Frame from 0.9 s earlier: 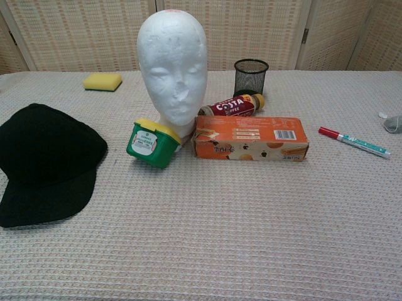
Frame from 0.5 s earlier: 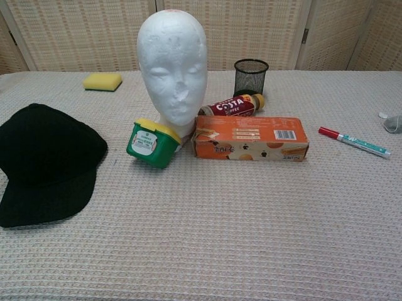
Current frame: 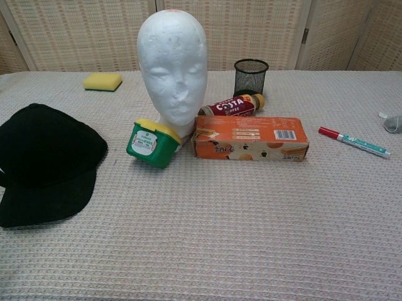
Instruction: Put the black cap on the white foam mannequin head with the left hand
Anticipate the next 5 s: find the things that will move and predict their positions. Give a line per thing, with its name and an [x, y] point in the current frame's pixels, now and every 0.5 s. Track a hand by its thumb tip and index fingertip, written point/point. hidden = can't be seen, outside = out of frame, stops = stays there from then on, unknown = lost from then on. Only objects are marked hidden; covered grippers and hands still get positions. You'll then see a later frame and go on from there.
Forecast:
black baseball cap: [48, 163] [48, 163] [48, 163] [48, 163] [48, 160] [45, 145] [30, 105] [26, 54] [104, 0] [179, 3] [177, 35]
left robot hand: outside [39, 251]/[57, 201] [52, 240]/[67, 204] [51, 228]/[65, 198] [42, 212]/[48, 196] [22, 189]/[28, 177] outside outside outside [148, 6]/[155, 0] [159, 62]/[163, 54]

